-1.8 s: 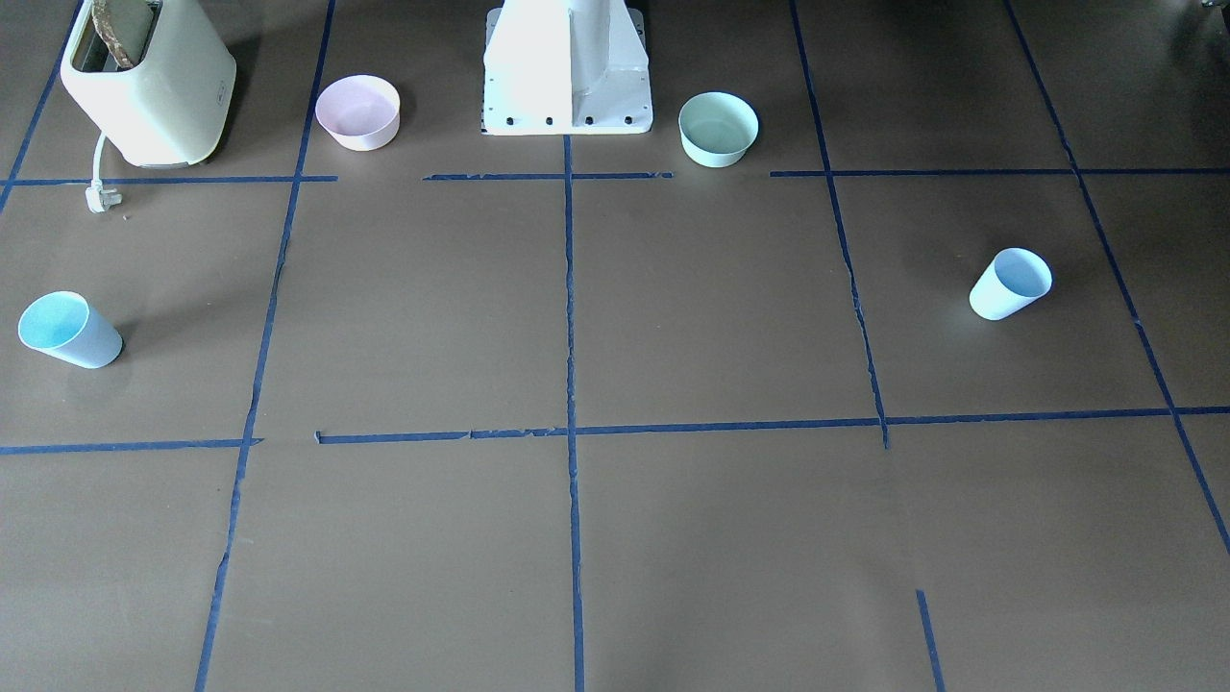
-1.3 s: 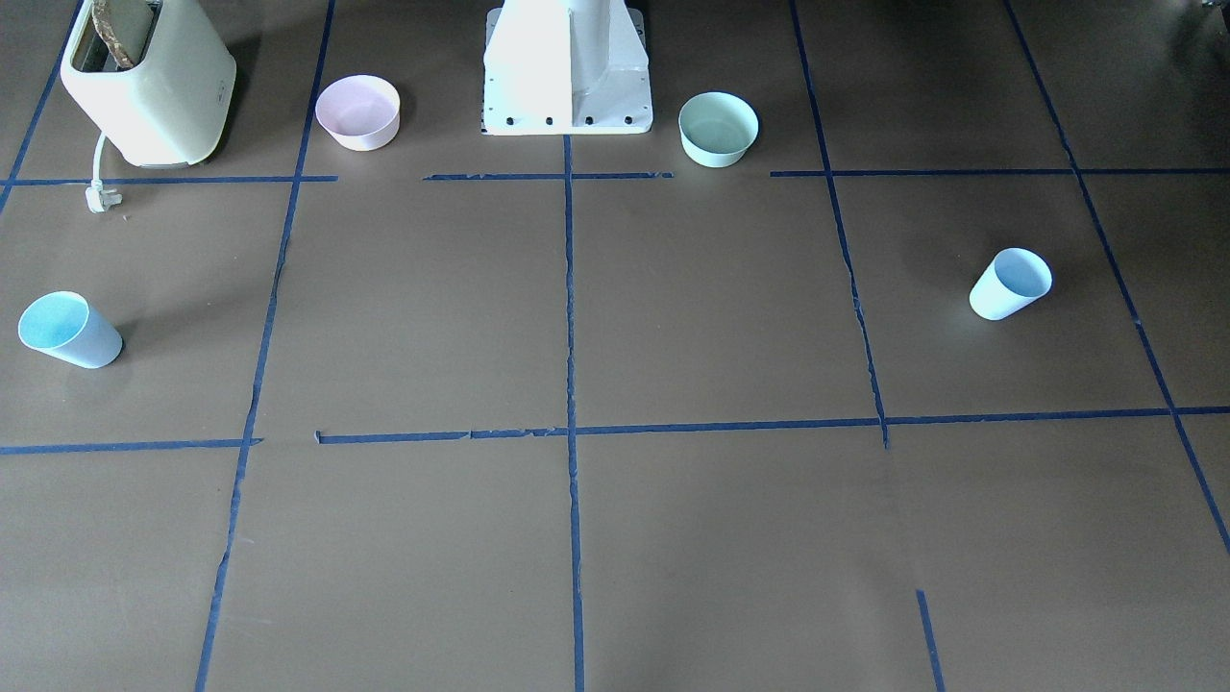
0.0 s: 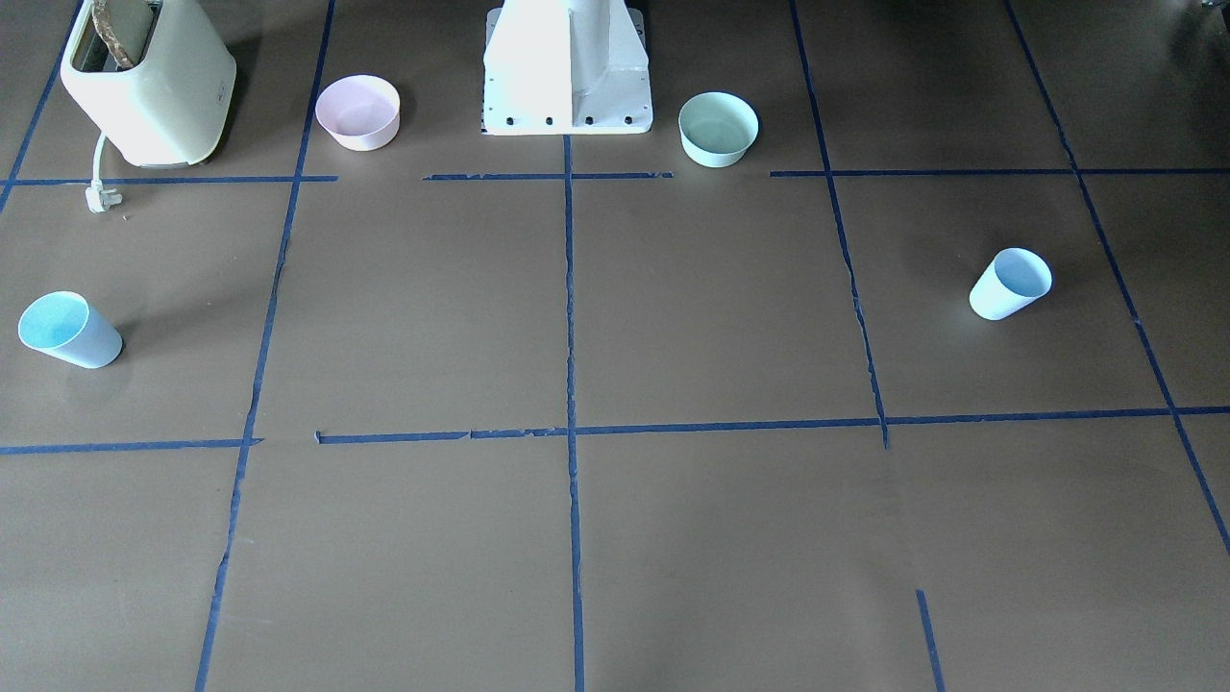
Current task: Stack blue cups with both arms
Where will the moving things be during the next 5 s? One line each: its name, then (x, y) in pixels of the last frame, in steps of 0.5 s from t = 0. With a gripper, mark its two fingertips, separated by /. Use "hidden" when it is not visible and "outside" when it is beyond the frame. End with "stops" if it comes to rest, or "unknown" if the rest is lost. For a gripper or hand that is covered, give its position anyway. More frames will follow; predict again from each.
pale blue cup: (1009, 284) (1009, 284) (1009, 284) (1009, 284) (1009, 284) (1006, 282) (1000, 278) (995, 273) (921, 271) (770, 270) (615, 267)
robot's left gripper: outside outside outside/(1190, 259) (1150, 266)/(1092, 266) (1108, 271)/(1051, 273) (1074, 275)/(1017, 276) (1054, 286)/(1013, 287) (1024, 283)/(1022, 283) (978, 272)/(976, 272) (750, 261)/(748, 262) (613, 266)/(611, 267)

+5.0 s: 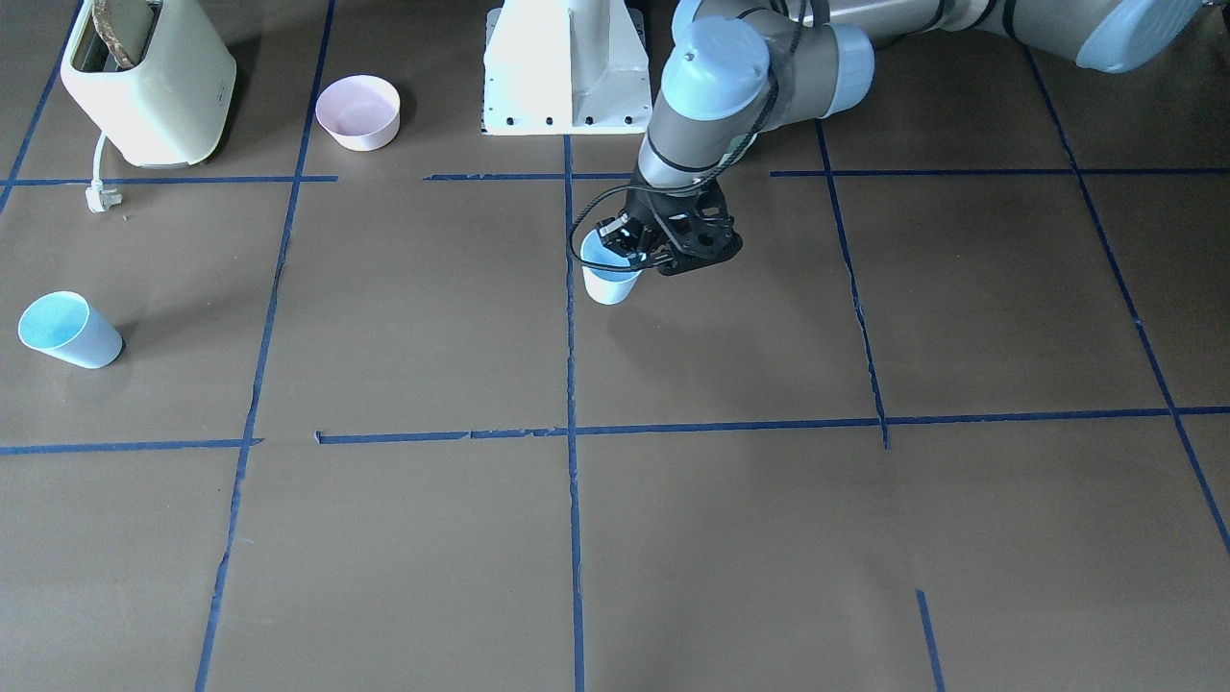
pale blue cup: (611, 267) (586, 286) (571, 298) (578, 297) stops
robot's left gripper: (611, 267)/(609, 268) (585, 288)/(583, 289) (597, 292)/(594, 293) (620, 279)/(568, 293) (639, 254)/(576, 271) (728, 207)/(661, 223) (840, 172)/(767, 185) (892, 165)/(817, 176) stops
robot's right gripper: outside outside outside outside outside outside outside (46, 300)/outside (55, 311)/outside (64, 313)/outside (55, 317)/(40, 318)

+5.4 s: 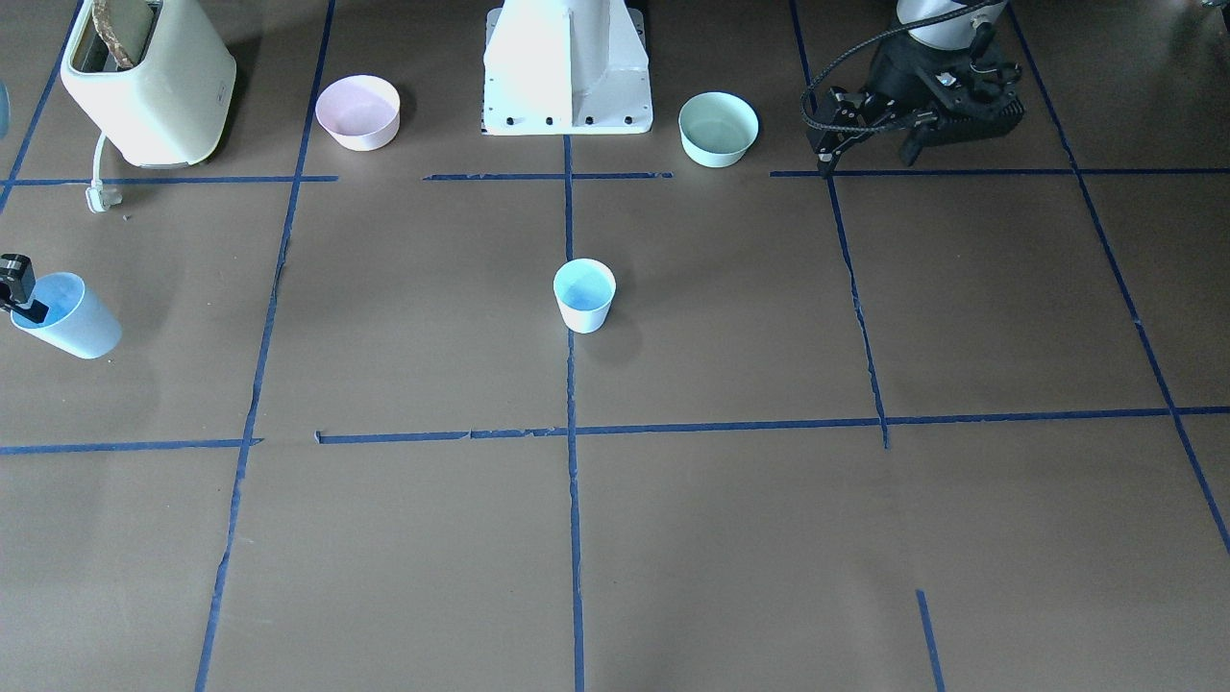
light blue cup: (67, 315) (166, 299) (265, 282) (362, 267) (454, 258) (546, 249) (575, 260) (578, 279) (580, 294) stops
robot's left gripper: (899, 163)/(824, 174) (967, 178)/(887, 183) (1058, 201)/(974, 200) (1118, 232)/(1033, 229) (1171, 254)/(1086, 247) (1216, 261)/(1130, 251) (1224, 260)/(1137, 252) (1228, 260)/(1141, 252) outside/(1148, 252) outside/(1227, 252) outside
robot's right gripper: (46, 310)/(43, 311) (74, 297)/(71, 297) (254, 269)/(251, 269) (466, 238)/(464, 238) (530, 233)/(527, 233) (551, 250)/(548, 250) (555, 253)/(548, 253) (578, 246)/(527, 249) (572, 237)/(499, 241) (420, 244)/(337, 251) (181, 271)/(89, 289)

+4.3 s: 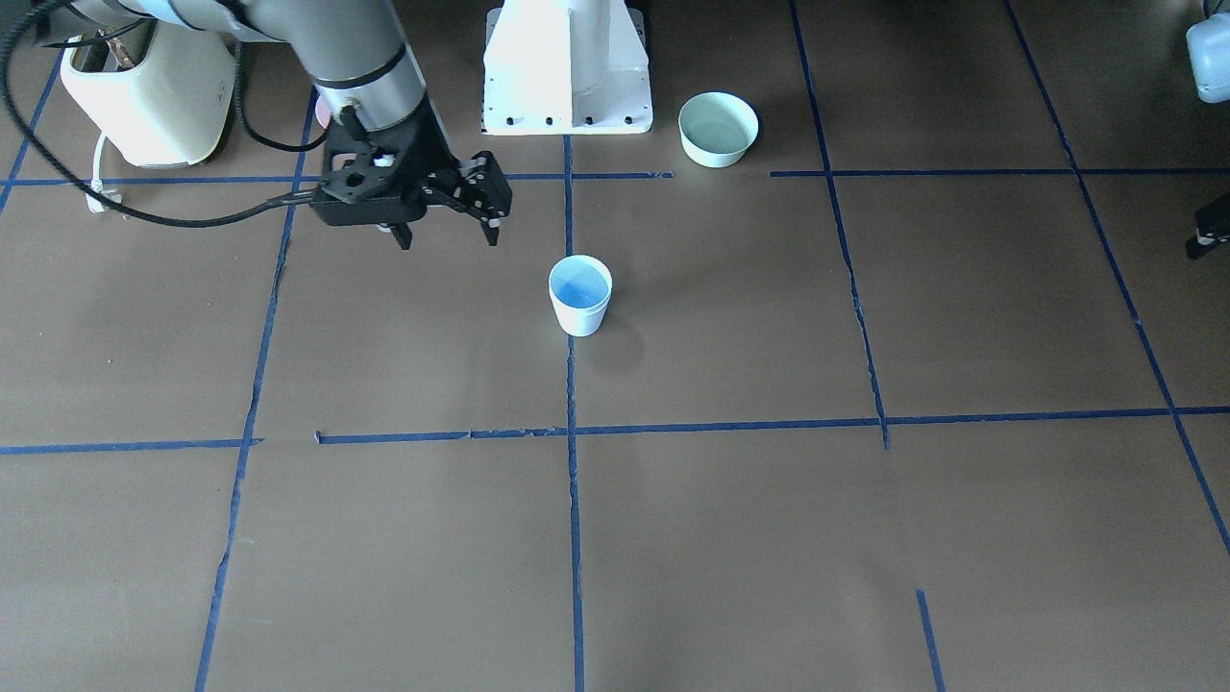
robot's left gripper: outside/(1192, 253) outside outside stops
robot's right gripper: (491, 238)/(413, 242) (270, 261)/(181, 275) (57, 287)/outside outside outside outside outside outside stops

